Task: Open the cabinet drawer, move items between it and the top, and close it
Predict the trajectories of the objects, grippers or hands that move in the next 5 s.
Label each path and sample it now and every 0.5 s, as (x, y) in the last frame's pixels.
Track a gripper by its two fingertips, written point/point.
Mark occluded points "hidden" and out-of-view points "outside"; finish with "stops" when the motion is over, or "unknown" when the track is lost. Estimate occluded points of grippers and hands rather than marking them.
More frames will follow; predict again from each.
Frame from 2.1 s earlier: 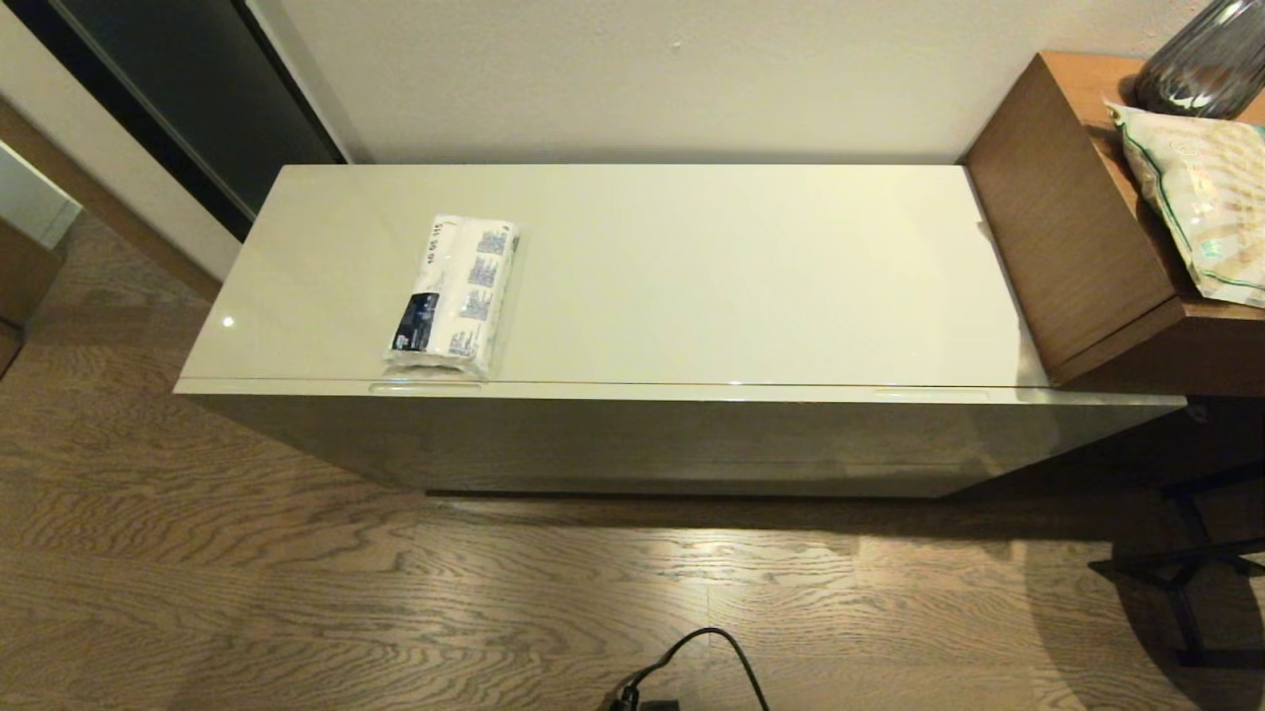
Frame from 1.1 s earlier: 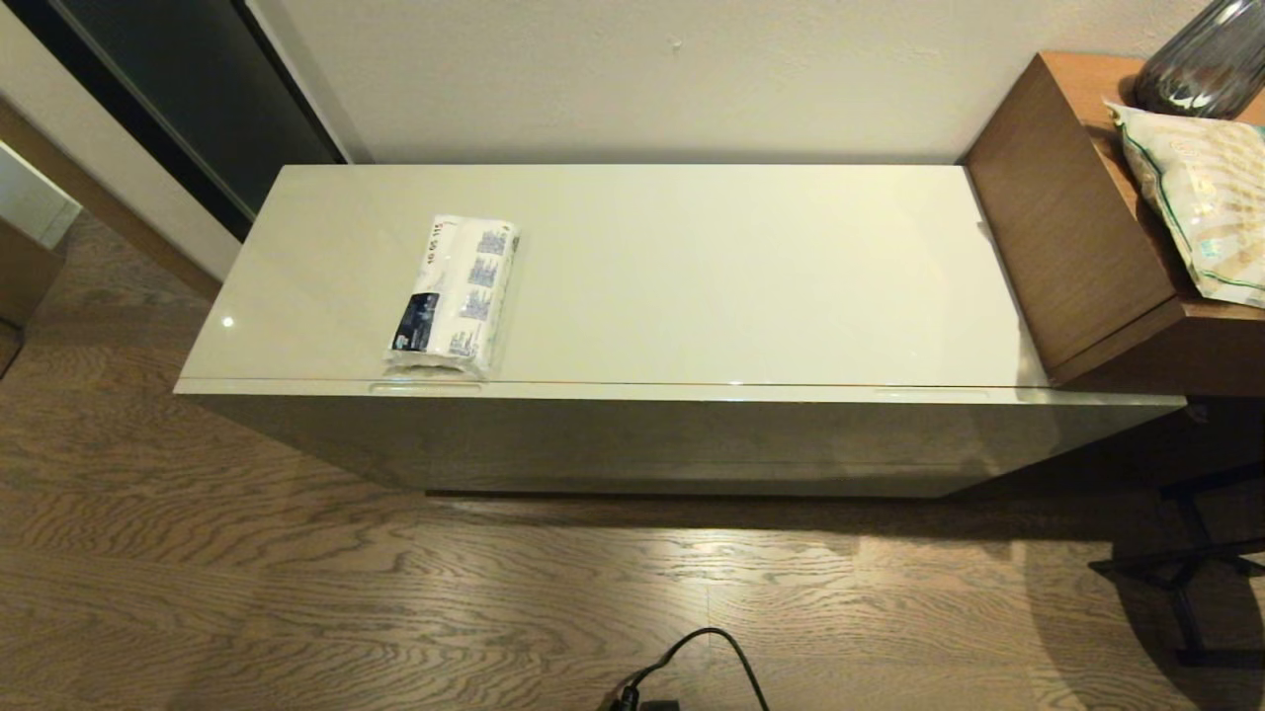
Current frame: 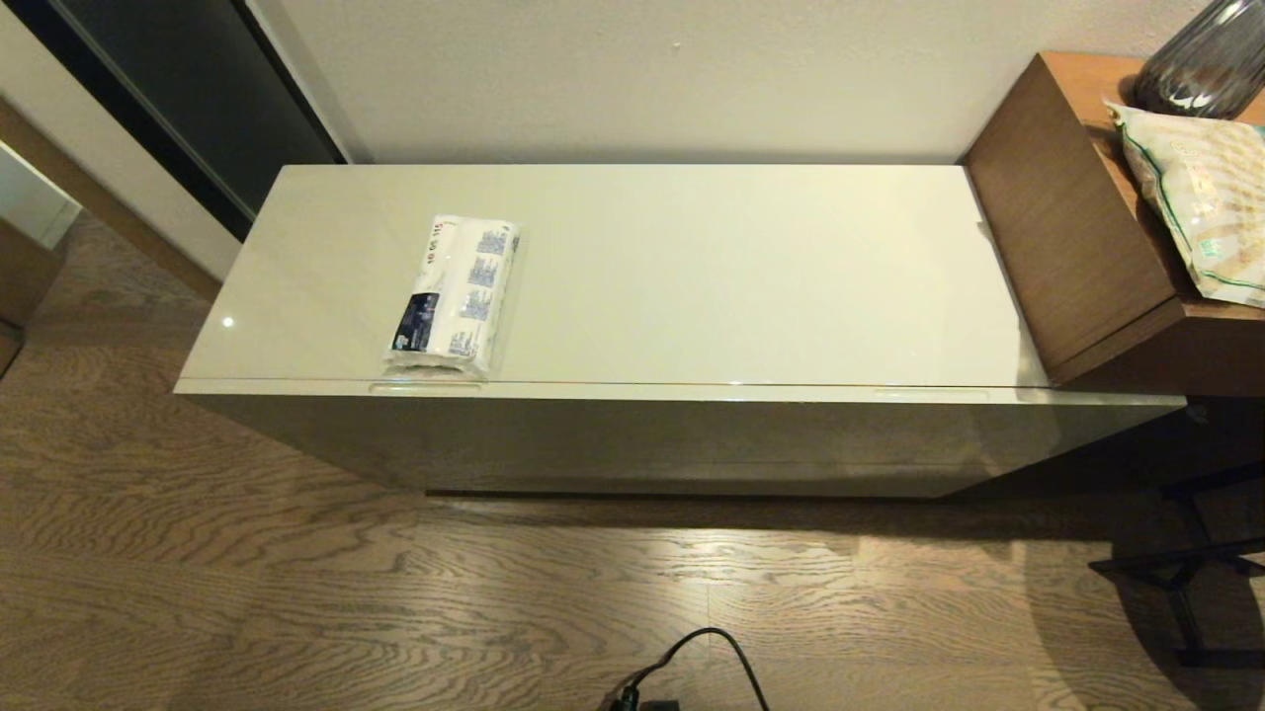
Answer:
glossy cabinet drawer: (678, 419) (678, 419) (678, 419) (678, 419) (678, 419) (678, 419) (678, 419) (678, 419) (678, 419) (678, 420) (676, 447)
robot gripper: outside outside outside outside outside (1059, 513)/(1059, 523) (1003, 463)/(1003, 473) (917, 386)/(917, 396) (919, 384)/(919, 393) (916, 389)/(916, 399) (902, 457)/(902, 465)

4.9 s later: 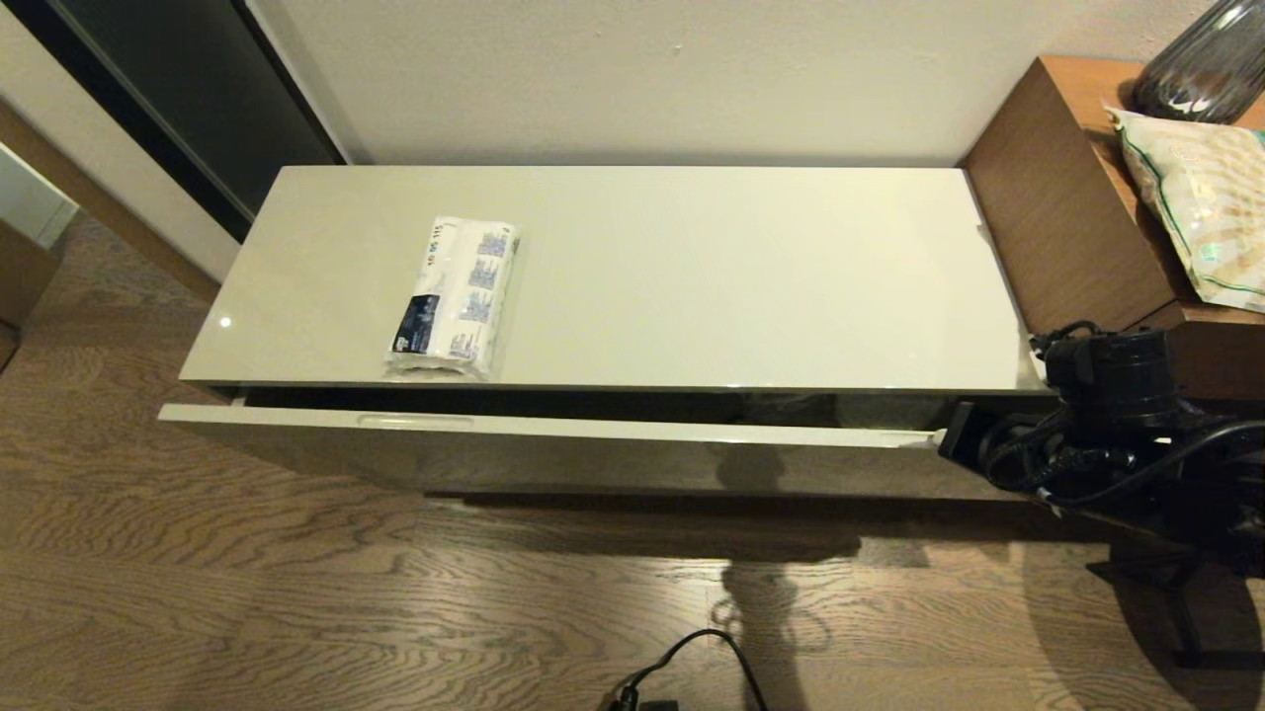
glossy cabinet drawer: (676, 440) (672, 490) (672, 535) stops
wrapped white slippers: hidden (854, 460) (860, 506) (862, 517) stops
wrapped white slippers: hidden (943, 484) (953, 531) (957, 541) stops
black tape roll: hidden (753, 543) (757, 596) (757, 608) stops
robot gripper: (899, 438)/(899, 446) (920, 581)/(920, 591) (1097, 608)/(1097, 618) (1090, 550)/(1091, 560) (1052, 529)/(1053, 541) (1051, 521)/(1060, 543) (1050, 513)/(1067, 545) (1012, 519)/(1042, 546) (970, 528)/(1014, 547) (937, 537)/(996, 552) (905, 529)/(968, 552)

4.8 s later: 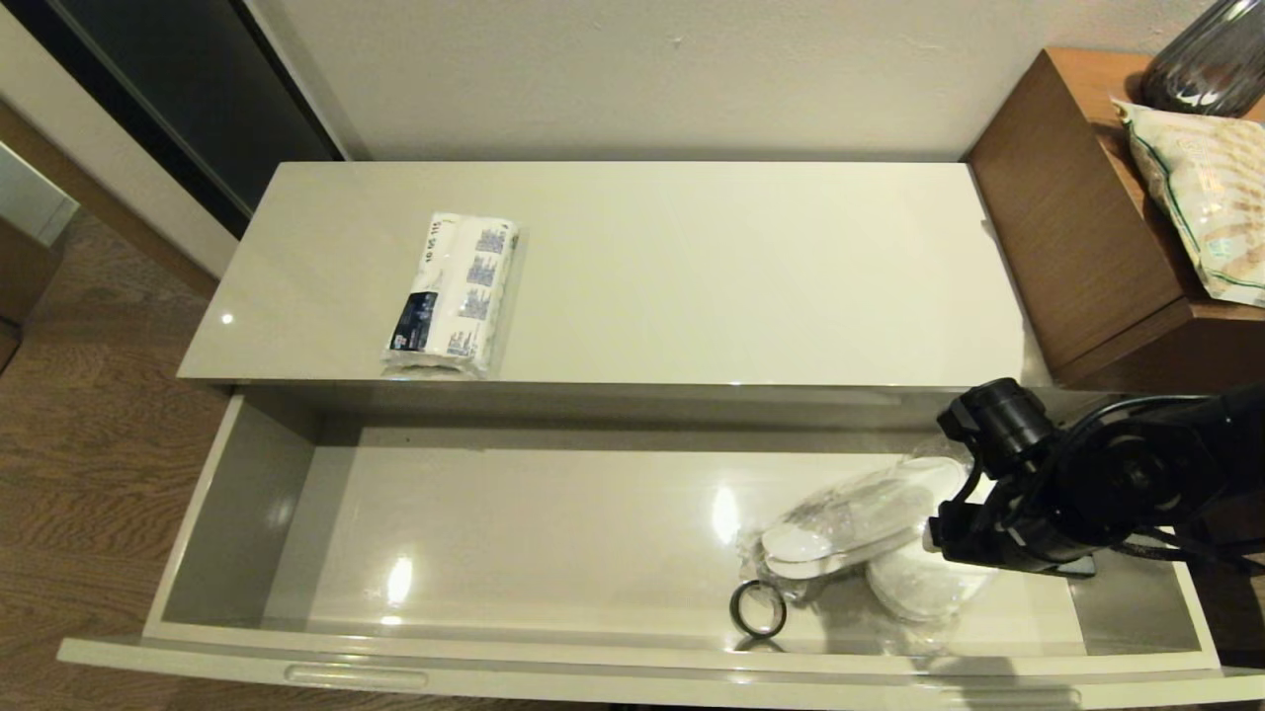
wrapped white slippers: (862, 517) (862, 523) (859, 527) (862, 532) (870, 537) (870, 536) (870, 535) (870, 535) (866, 537) (863, 545) (874, 548)
wrapped white slippers: (957, 541) (957, 541) (957, 545) (960, 551) (968, 559) stops
robot gripper: (919, 535)/(984, 555) (884, 519)/(944, 548) (879, 523)/(928, 549) (883, 530)/(917, 550) (899, 530)/(917, 543) (912, 523)/(943, 540) (898, 498)/(954, 522) (892, 511)/(948, 545) (881, 527)/(932, 566) (884, 544)/(911, 566) (902, 542)/(921, 557)

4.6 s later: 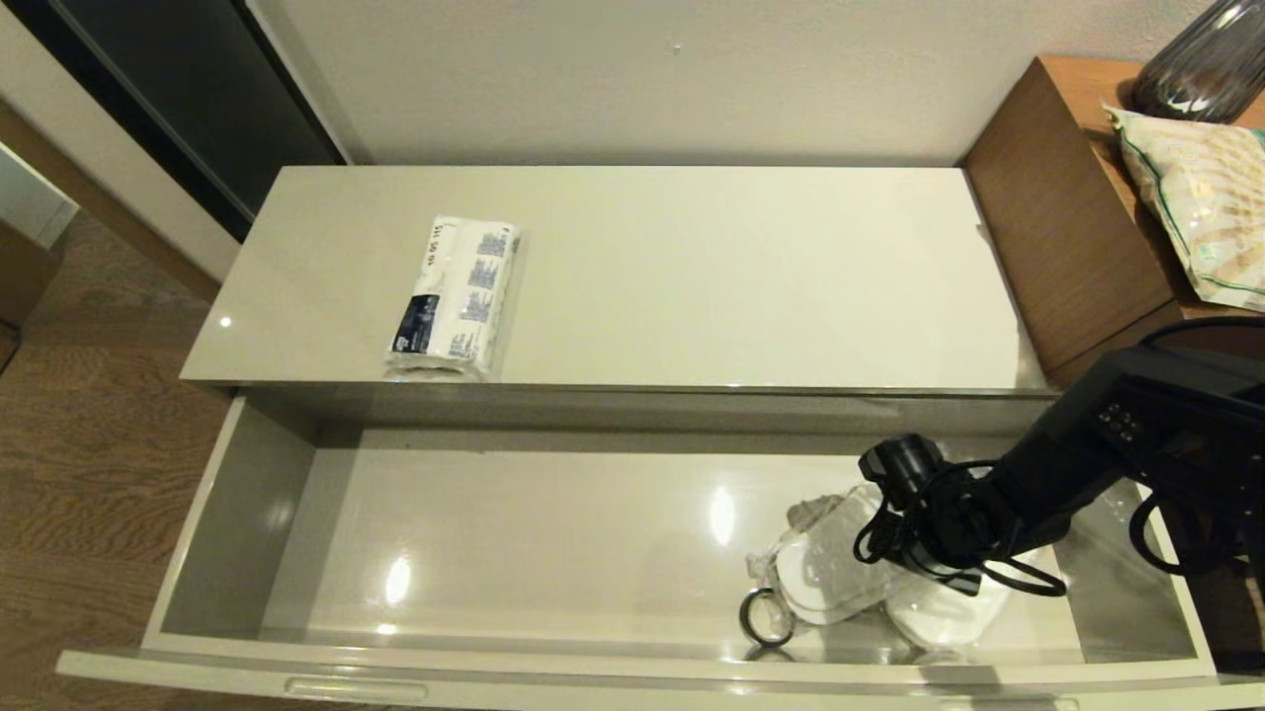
wrapped white slippers: (862, 547) (877, 549) (893, 550) (910, 545) (928, 528) (935, 514) (898, 515) (883, 515) stops
robot gripper: (885, 547)/(907, 565) (906, 540)/(924, 554) (927, 534)/(941, 544) (950, 521)/(962, 529) (977, 496)/(988, 504) (1000, 473)/(1013, 481) (1011, 457)/(1031, 468) (994, 466)/(1026, 483) (957, 491)/(1006, 517) (931, 506)/(983, 536) (912, 514)/(958, 543)

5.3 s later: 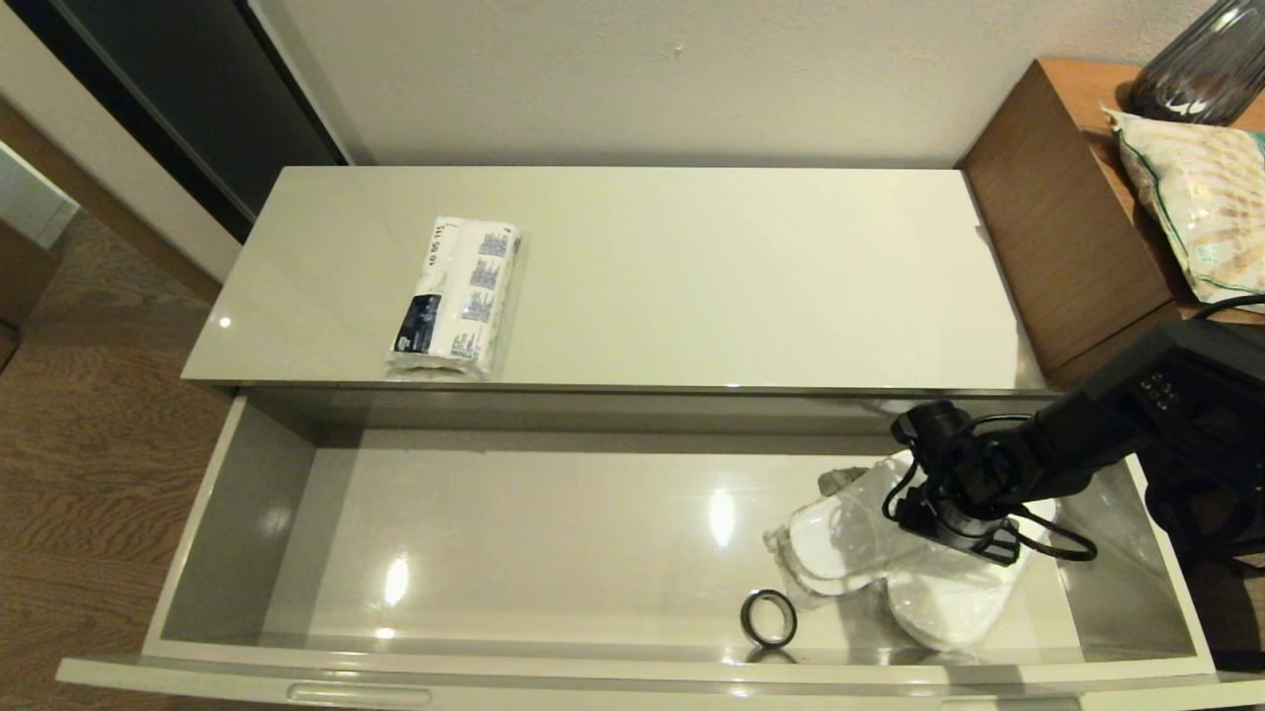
wrapped white slippers: (880, 521) (888, 523) (897, 525) (923, 539) (942, 509) (952, 482) (959, 454) (970, 422) (980, 341) (949, 277) (926, 265)
robot gripper: (901, 517)/(945, 547) (917, 518)/(947, 538) (933, 519)/(948, 530) (957, 516)/(969, 524) (974, 479)/(986, 486) (989, 450)/(1001, 458) (1006, 421)/(1018, 429) (1025, 385)/(1037, 394) (1030, 305)/(1040, 316) (975, 251)/(981, 264) (935, 235)/(947, 263)

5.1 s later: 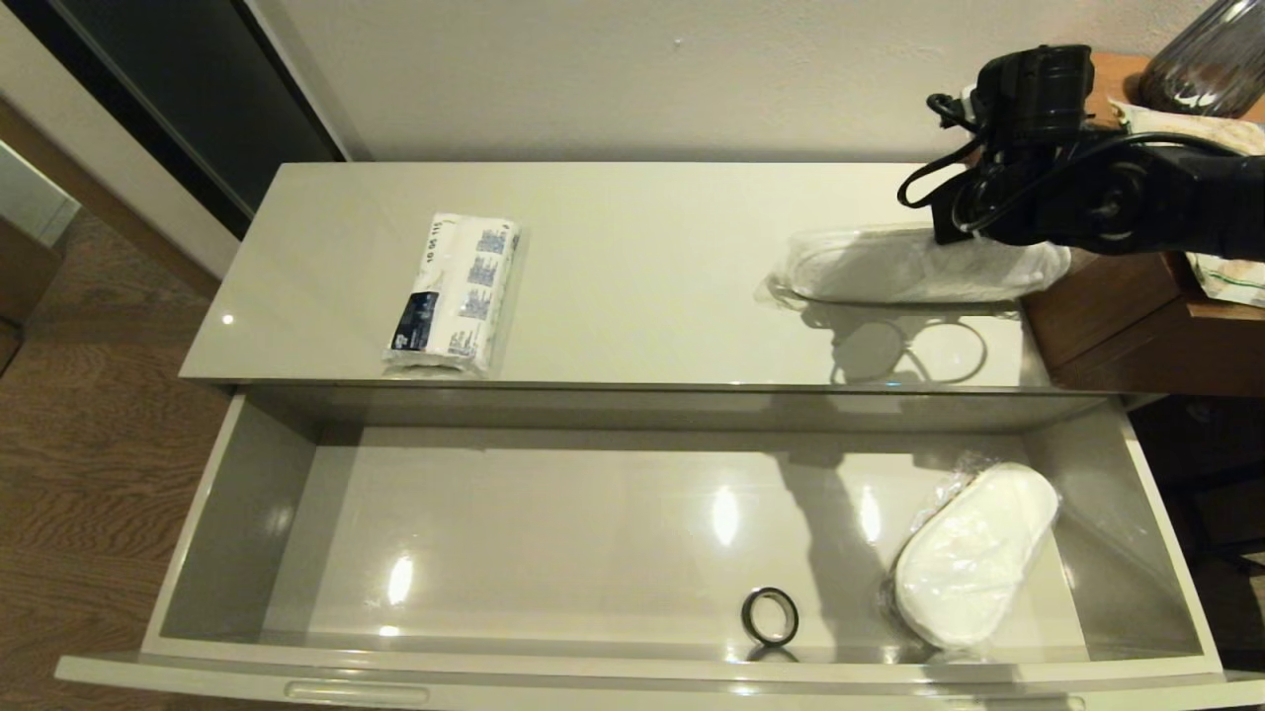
robot gripper: (935, 233)/(949, 265) (1020, 150)/(1040, 188) (1111, 150)/(1129, 194) outside outside outside outside outside outside outside outside

